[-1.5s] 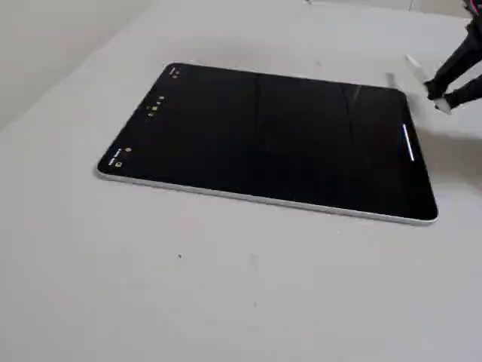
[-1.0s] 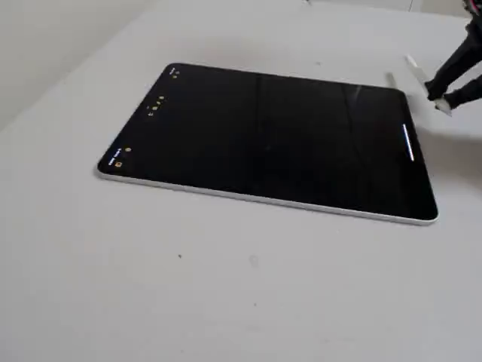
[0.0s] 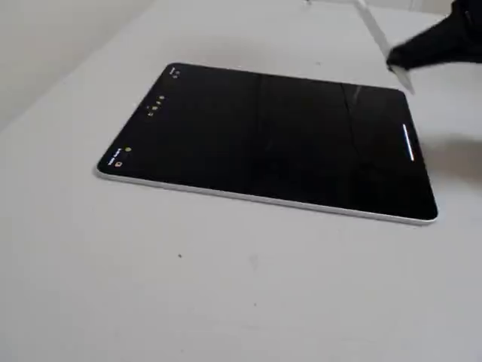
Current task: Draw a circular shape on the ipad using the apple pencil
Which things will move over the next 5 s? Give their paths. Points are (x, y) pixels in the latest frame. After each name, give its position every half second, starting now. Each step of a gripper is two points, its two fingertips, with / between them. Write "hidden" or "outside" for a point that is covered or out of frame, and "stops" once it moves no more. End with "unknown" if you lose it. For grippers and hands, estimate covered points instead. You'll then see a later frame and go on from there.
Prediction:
white apple pencil: (383, 43) (326, 48) (268, 53) (234, 59) (236, 66) (253, 65) (256, 63) (246, 62) (237, 61) (234, 63) (237, 58)
black robot gripper: (392, 57)/(392, 66) (335, 67)/(335, 76) (278, 77)/(277, 86) (246, 88)/(245, 97) (250, 99)/(250, 108) (269, 99)/(269, 107) (270, 97)/(271, 106) (259, 95)/(259, 104) (247, 94)/(248, 103) (245, 97)/(246, 105) (245, 89)/(246, 98)

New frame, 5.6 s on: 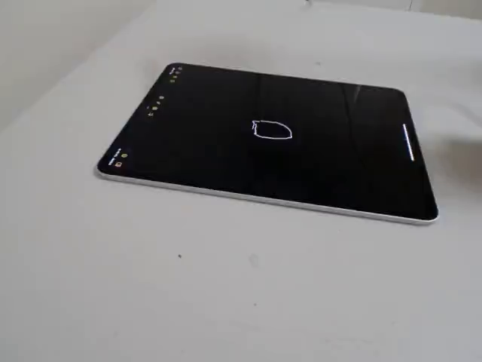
white apple pencil: hidden hidden (415, 52) (421, 72) (427, 92) (429, 96) stops
black robot gripper: outside outside (428, 54)/(435, 70) (431, 75)/(440, 89) (434, 95)/(445, 108) (435, 99)/(446, 112) stops

